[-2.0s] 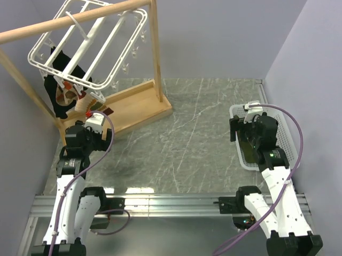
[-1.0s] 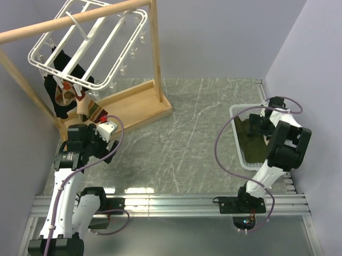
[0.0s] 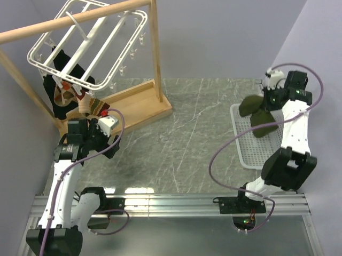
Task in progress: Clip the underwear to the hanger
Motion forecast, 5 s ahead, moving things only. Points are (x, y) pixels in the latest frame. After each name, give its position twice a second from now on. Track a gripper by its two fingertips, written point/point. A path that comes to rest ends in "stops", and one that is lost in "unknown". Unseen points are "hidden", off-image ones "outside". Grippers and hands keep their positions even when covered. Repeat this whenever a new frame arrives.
olive green underwear with beige waistband: (260, 115) (228, 135) (195, 161) (188, 167) (188, 166) (187, 158) (186, 141) (177, 151) (172, 162) (172, 155) (172, 155)
robot's left gripper: (104, 136)/(119, 148) (105, 136)/(120, 147) (121, 143)/(131, 155) (149, 155)/(156, 162) (158, 156)/(165, 161) (165, 154)/(165, 154) (154, 129)/(154, 129) (138, 139)/(138, 139) (145, 146)/(145, 146) (138, 137)/(145, 143) (135, 126)/(147, 143)
robot's right gripper: (262, 107)/(262, 107) (196, 133)/(196, 132) (195, 148)/(205, 137) (206, 154)/(217, 149) (208, 159)/(214, 157) (209, 151)/(209, 151) (214, 126)/(214, 126) (210, 144)/(210, 144) (199, 143)/(199, 143) (192, 136)/(202, 131) (198, 105)/(213, 97)

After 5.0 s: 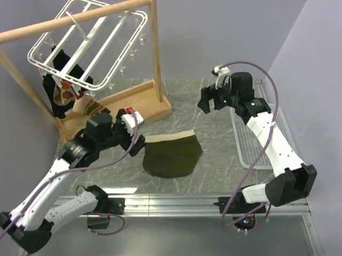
robot's left gripper: (135, 126)/(147, 143) (95, 118)/(115, 121) (77, 117)/(92, 110) (78, 97)/(90, 95) (65, 96)/(81, 93) (57, 96)/(73, 89) (58, 103)/(73, 95) (62, 107)/(76, 98) (69, 106)/(86, 101) (79, 95)/(95, 98) (63, 91)/(74, 92)
robot's right gripper: (198, 105)/(213, 97) (192, 100)/(205, 94) (161, 102)/(172, 92) (137, 110)/(148, 95) (103, 118)/(113, 104) (86, 103)/(101, 93) (91, 95)/(97, 91) (88, 95)/(94, 90) (85, 97)/(88, 94) (89, 99)/(90, 97) (92, 99)/(93, 97)

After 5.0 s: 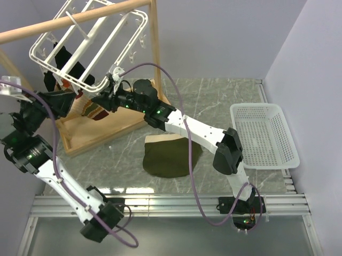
robot's left gripper: (63, 91)/(74, 92) (68, 98)/(78, 103) (83, 103)/(90, 109) (83, 100)/(91, 109) (80, 92)/(89, 101) (85, 96)/(93, 104) (88, 94)/(94, 101) (91, 95)/(93, 99) (94, 98)/(94, 98) (94, 98)/(94, 98) (86, 95)/(93, 101)
robot's right gripper: (92, 99)/(93, 97) (91, 103)/(92, 101) (91, 104)/(92, 102) (90, 105)/(91, 103) (90, 105)/(91, 102) (90, 106)/(91, 103) (86, 107)/(87, 104) (86, 108)/(88, 104) (88, 111)/(94, 102) (93, 101)/(96, 97) (92, 100)/(94, 98)

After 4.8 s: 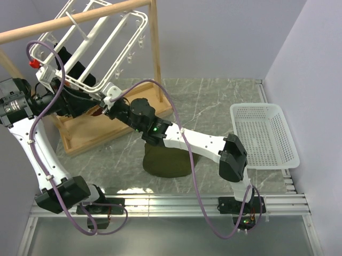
olive green underwear with beige waistband: (172, 155) (172, 155) (172, 155) (172, 155) (172, 155) (172, 155) (172, 155) (172, 155) (172, 155) (171, 154) (164, 154)
robot's left gripper: (91, 95)/(96, 101) (84, 100)/(91, 106) (83, 96)/(90, 101) (85, 93)/(90, 97) (90, 94)/(90, 94) stops
robot's right gripper: (94, 99)/(96, 96) (88, 103)/(90, 100) (86, 103)/(88, 100) (86, 104)/(88, 101) (87, 104)/(89, 101) (101, 126)/(106, 116) (147, 142)/(152, 133) (157, 142)/(161, 133) (156, 144)/(160, 135) (157, 142)/(157, 141) (150, 140)/(150, 140)

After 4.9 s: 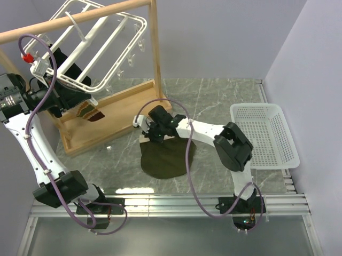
olive green underwear with beige waistband: (167, 155) (145, 145) (130, 135) (130, 127) (126, 130) (126, 131) (128, 128) stops
robot's right gripper: (151, 141)/(151, 141) (135, 127)/(135, 127) (119, 113)/(119, 113) (116, 114)/(116, 114) (113, 109)/(113, 109) (113, 113)/(113, 113) (113, 110)/(113, 110) (111, 110)/(111, 110) (110, 109)/(110, 109) stops

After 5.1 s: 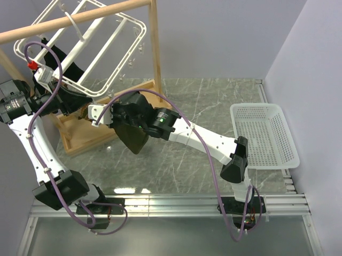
olive green underwear with beige waistband: (126, 127) (125, 125) (125, 122) (124, 121) (124, 123) (122, 125) (113, 127) (114, 125) (111, 125) (109, 125) (102, 132)
white plastic clip hanger: (81, 45) (81, 45) (82, 44) (87, 45) (89, 45) (88, 44) stops
robot's left gripper: (91, 98)/(91, 98) (91, 98)/(92, 98) (91, 97)/(93, 99) (90, 96)/(94, 100) (82, 96)/(89, 101) (79, 101)/(86, 103) (75, 99)/(85, 102) (70, 87)/(80, 86) (60, 73)/(68, 70) (59, 70)/(68, 68) (66, 75)/(76, 75)
robot's right gripper: (110, 107)/(110, 107) (109, 104)/(109, 104) (107, 99)/(107, 99) (108, 98)/(108, 98) (107, 99)/(107, 99) (106, 105)/(106, 104) (107, 118)/(108, 106) (124, 118)/(129, 100) (144, 83)/(151, 73) (130, 81)/(135, 71) (122, 84)/(124, 74)

